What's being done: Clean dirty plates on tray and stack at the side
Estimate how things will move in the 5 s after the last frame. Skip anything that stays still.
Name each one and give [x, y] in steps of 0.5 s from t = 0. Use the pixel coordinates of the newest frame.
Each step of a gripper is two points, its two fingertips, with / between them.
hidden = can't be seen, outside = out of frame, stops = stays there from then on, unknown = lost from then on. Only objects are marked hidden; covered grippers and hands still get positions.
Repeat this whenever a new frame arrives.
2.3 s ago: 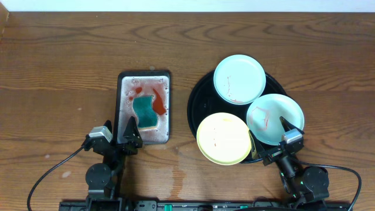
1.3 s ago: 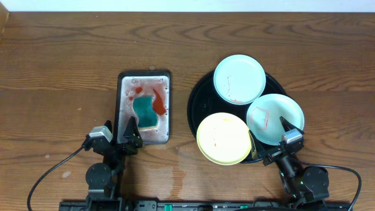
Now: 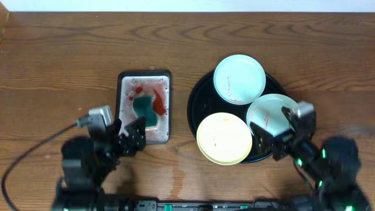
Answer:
green and yellow sponge: [145, 112] [145, 112] [145, 112] [145, 112] [145, 112] [145, 112] [145, 112] [145, 113] [145, 114] [146, 120] [146, 122]
yellow plate: [224, 138] [224, 138] [224, 138] [222, 133] [220, 123] [221, 125] [221, 126] [220, 124] stops
light blue plate: [275, 119] [275, 119] [275, 119] [275, 119] [275, 120] [276, 118] [280, 115] [282, 113] stops
robot's left gripper: [122, 120]/[144, 117] [127, 130]/[150, 122] [129, 131]/[151, 123] [129, 130]/[151, 123] [129, 130]/[151, 123] [127, 126]/[149, 119] [127, 127]/[150, 120] [130, 123]/[152, 118] [138, 116]/[151, 112] [148, 119]/[149, 118] [141, 116]/[152, 112]
robot's right gripper: [251, 122]/[280, 109] [244, 125]/[261, 125] [247, 147]/[251, 148] [250, 121]/[250, 121] [242, 115]/[248, 114] [248, 133]/[252, 133] [255, 135]/[255, 135] [244, 123]/[252, 122] [241, 127]/[250, 126] [242, 130]/[251, 129] [241, 130]/[252, 129]

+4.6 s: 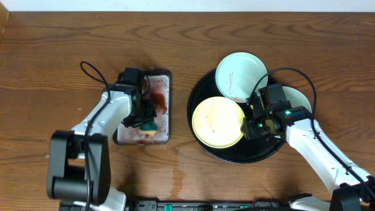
green and yellow sponge: [146, 121] [145, 122] [146, 122] [180, 120] [216, 124] [215, 122] [211, 121] [222, 124] [219, 124] [193, 119] [168, 114]
robot's left gripper: [143, 121]/[150, 119] [143, 119]/[151, 116] [143, 120]/[145, 120] [182, 113]/[184, 113] [221, 117]/[223, 117] [210, 120]/[211, 120] [203, 112]/[204, 112] [232, 113]/[234, 113] [223, 128]/[224, 128] [191, 115]/[192, 115] [177, 106]/[178, 106]
robot's right gripper: [242, 130]/[251, 129] [241, 130]/[252, 129] [245, 124]/[257, 125] [241, 124]/[247, 124] [243, 124]/[243, 124] stops

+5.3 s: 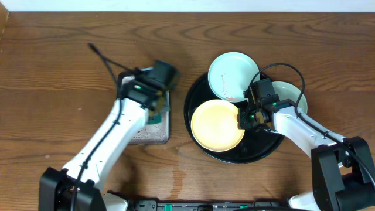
green and yellow sponge: [152, 111] [145, 116] [141, 119] stops
yellow plate: [218, 125] [228, 116] [231, 108] [226, 108] [225, 107] [226, 107] [226, 107] [226, 107] [226, 107] [228, 105] [248, 98]
robot's left gripper: [145, 105]/[149, 104] [136, 107]/[149, 103] [126, 109]/[150, 102] stops
robot's right gripper: [242, 122]/[242, 122] [258, 112]/[258, 112] [258, 103]/[258, 103] [246, 107]/[246, 107] [246, 107]/[246, 107] [247, 107]/[247, 107] [247, 107]/[247, 107] [247, 107]/[247, 107] [247, 107]/[247, 107] [247, 107]/[247, 107] [272, 102]/[272, 102]

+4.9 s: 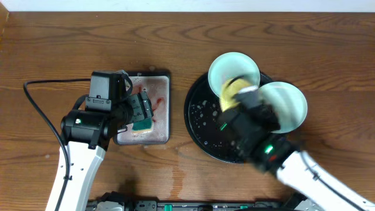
yellow plate: [239, 100] [286, 90] [334, 95] [336, 106] stops
light blue plate: [278, 107] [278, 107] [278, 107] [278, 107] [279, 104] [281, 87] [287, 79] [288, 77] [273, 90] [256, 107] [238, 123]
light blue plate: [234, 77] [234, 77] [234, 77] [234, 77] [232, 76] [224, 73] [219, 76] stops
robot's right gripper: [263, 102]/[263, 102] [315, 100]/[315, 100] [369, 117]/[369, 117] [355, 116]/[361, 127] [303, 87]/[318, 93] [306, 103]/[306, 103] [302, 101]/[312, 104] [295, 91]/[304, 103] [300, 101]/[300, 101] [304, 96]/[304, 96] [263, 118]/[263, 118]

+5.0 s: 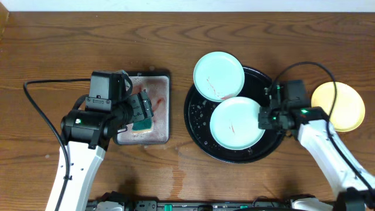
green and yellow sponge: [141, 120] [141, 120] [141, 120] [143, 121] [146, 122] [150, 120] [150, 120] [150, 121] [150, 120] [161, 115] [195, 107]
robot's left gripper: [125, 109]/[150, 102] [126, 109]/[150, 102] [133, 110]/[150, 105] [137, 124]/[147, 120] [139, 127]/[152, 122] [135, 112]/[154, 106] [146, 111]/[148, 111] [139, 119]/[156, 115] [153, 124]/[154, 124] [151, 111]/[153, 110] [197, 107]/[199, 107]
robot's right gripper: [263, 118]/[263, 118] [259, 122]/[270, 121] [254, 115]/[268, 112] [254, 118]/[267, 116] [254, 118]/[266, 116] [254, 118]/[266, 116] [255, 118]/[266, 116] [255, 119]/[266, 117] [256, 119]/[267, 118] [262, 122]/[271, 123] [261, 130]/[263, 130]

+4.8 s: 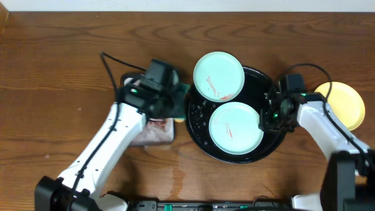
green and yellow sponge: [179, 104] [220, 112] [232, 127] [223, 128] [238, 126] [236, 125] [224, 124] [226, 113] hidden [150, 120] [150, 120]
light blue plate: [236, 128] [236, 128] [236, 128] [236, 128] [236, 128] [236, 128] [235, 128] [233, 127] [233, 127] [234, 127] [238, 118]
light blue plate: [219, 76] [219, 76] [219, 76] [219, 76] [219, 76] [219, 76] [219, 76] [219, 75] [219, 75] [213, 77] [211, 78]
robot's left gripper: [178, 108]/[179, 107] [223, 114]/[225, 114] [234, 130]/[236, 130] [213, 130]/[215, 130] [239, 122]/[241, 122] [251, 137]/[252, 137] [215, 125]/[217, 125] [207, 115]/[209, 115] [164, 98]/[166, 98] [140, 112]/[152, 108] [131, 107]/[151, 101]
robot's right gripper: [260, 126]/[266, 127] [261, 129]/[261, 129] [261, 129]/[261, 129] [260, 130]/[260, 130] [260, 130]/[260, 130] [259, 130]/[259, 130] [259, 129]/[259, 129] [258, 129]/[258, 129] [258, 128]/[258, 128] [258, 125]/[258, 125] [264, 114]/[264, 114]

